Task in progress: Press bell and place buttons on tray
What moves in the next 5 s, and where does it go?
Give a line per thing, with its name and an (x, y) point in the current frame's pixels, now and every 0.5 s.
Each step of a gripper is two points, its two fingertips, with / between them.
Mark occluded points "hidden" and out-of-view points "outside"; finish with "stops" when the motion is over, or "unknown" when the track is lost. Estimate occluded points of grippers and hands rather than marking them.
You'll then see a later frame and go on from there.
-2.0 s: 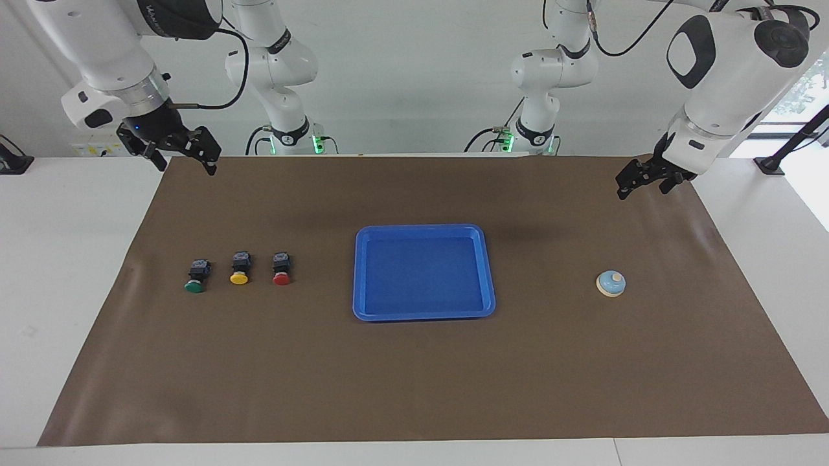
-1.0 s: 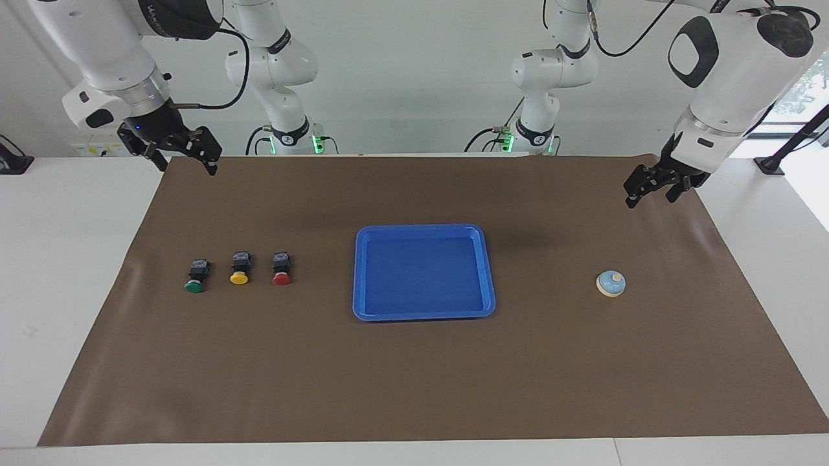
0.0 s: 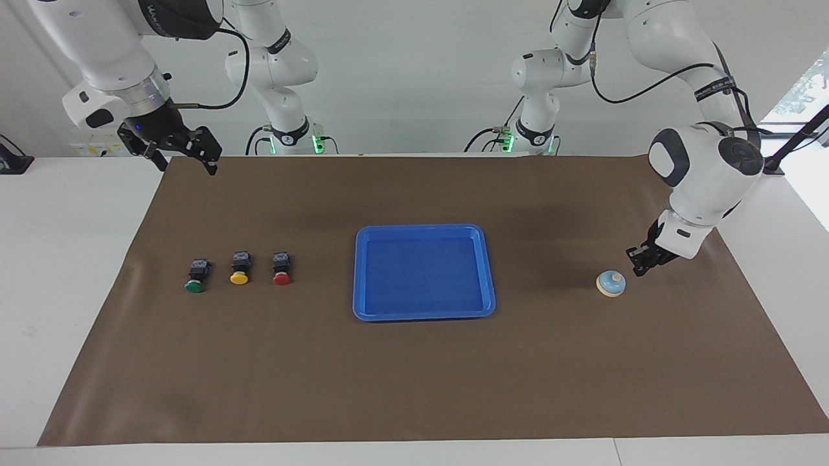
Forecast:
robot's left gripper: (639, 273)/(639, 273) (627, 274)/(627, 274) (624, 273)/(624, 273) (632, 269)/(632, 269) (630, 271)/(630, 271) (622, 275)/(622, 275) (620, 275)/(621, 275) (613, 260)/(640, 256) (619, 201)/(658, 197) (612, 187)/(652, 184) (611, 185)/(651, 182)
robot's right gripper: (165, 167)/(212, 171) (165, 167)/(212, 171) (165, 167)/(212, 171) (165, 167)/(212, 171) (157, 166)/(202, 171) (153, 166)/(199, 171) (151, 165)/(197, 171) (146, 165)/(190, 172) (126, 185)/(170, 191) (136, 238)/(176, 244) (159, 264)/(198, 266)

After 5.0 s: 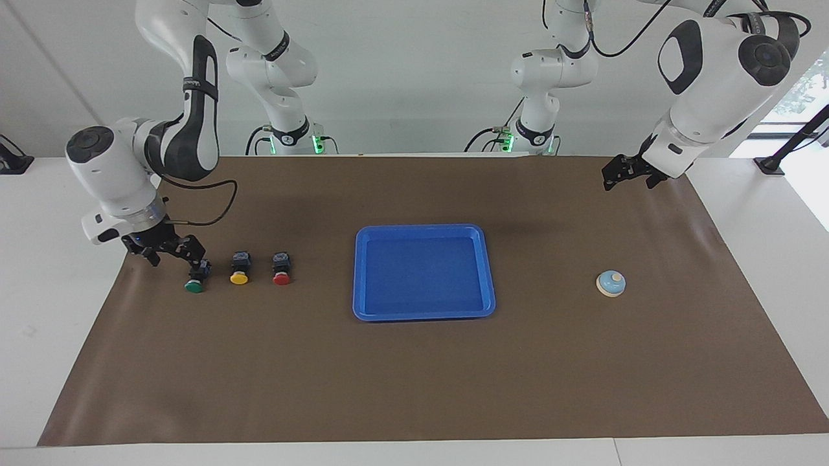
green push button: (197, 276) (197, 276) (197, 276) (203, 275) (207, 267) (299, 257) (379, 257) (385, 267) stops
robot's right gripper: (159, 265)/(199, 265) (168, 268)/(207, 262) (176, 277)/(214, 272) (191, 282)/(215, 280) (208, 271)/(220, 271) (324, 257)/(337, 260) (377, 261)/(389, 263) (353, 257)/(384, 263) (238, 264)/(274, 267) (216, 270)/(250, 272) (221, 269)/(254, 271)

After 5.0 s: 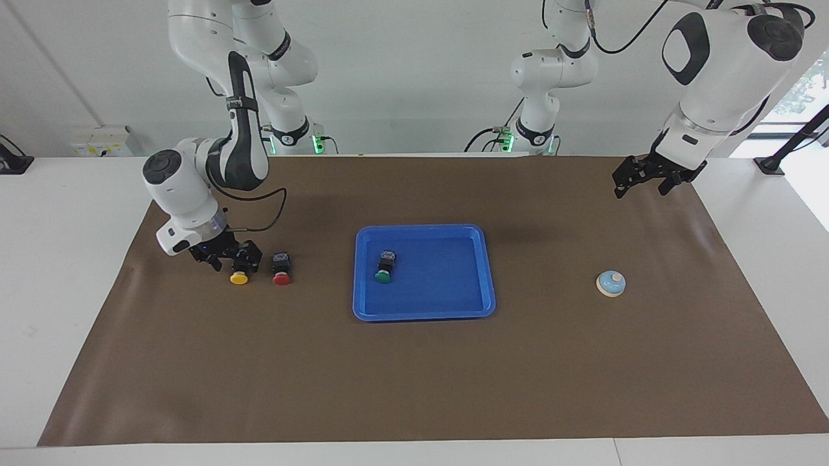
yellow push button: (240, 268) (240, 269) (258, 264) (386, 250) (413, 265) stops
red push button: (281, 268) (281, 268) (281, 268) (281, 268) (281, 268) (281, 268) (281, 268) (281, 268) (284, 268) (306, 267) (396, 249)
robot's right gripper: (220, 269)/(254, 271) (233, 272)/(248, 273) (279, 263)/(294, 266) (393, 248)/(407, 251) (409, 265)/(423, 269) (369, 260)/(402, 268) (275, 272)/(312, 273) (265, 271)/(301, 268) (272, 273)/(300, 271) (298, 271)/(313, 273) (410, 250)/(424, 253)

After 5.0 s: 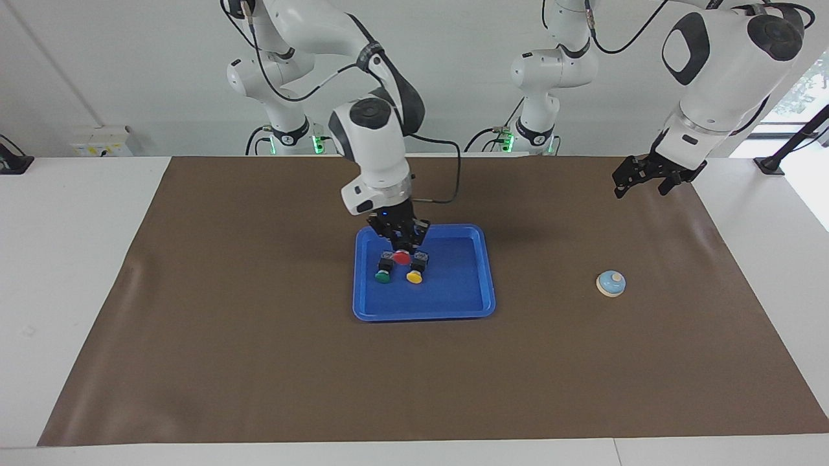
red push button: (403, 247) (423, 260) (434, 267) stops
robot's right gripper: (415, 251)/(429, 254) (428, 261)/(442, 265) (411, 255)/(444, 265) (338, 242)/(375, 250) (226, 198)/(268, 198) (156, 163)/(200, 161) (145, 163)/(193, 163) stops

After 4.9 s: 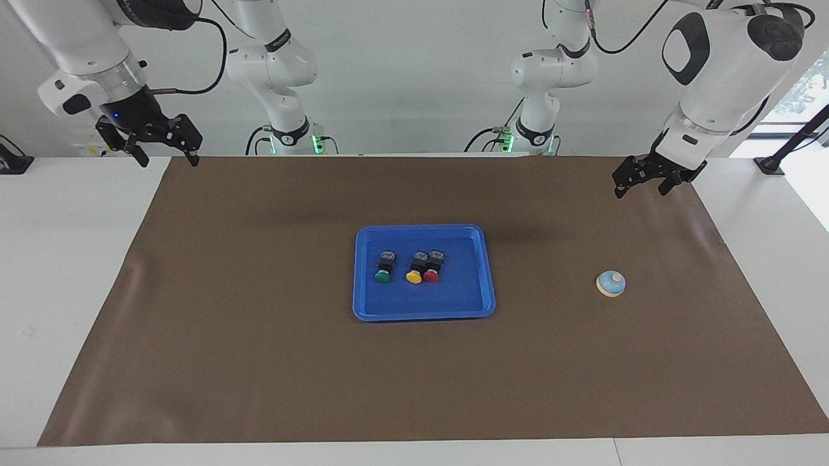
robot's left gripper: (623, 192)/(664, 189) (631, 206)/(655, 203) (632, 254)/(633, 254) (620, 273)/(621, 273) (617, 276)/(618, 276) (636, 251)/(638, 251) (638, 198)/(671, 194) (622, 182)/(662, 177) (626, 185)/(667, 181) (631, 196)/(673, 192) (633, 194)/(675, 190)

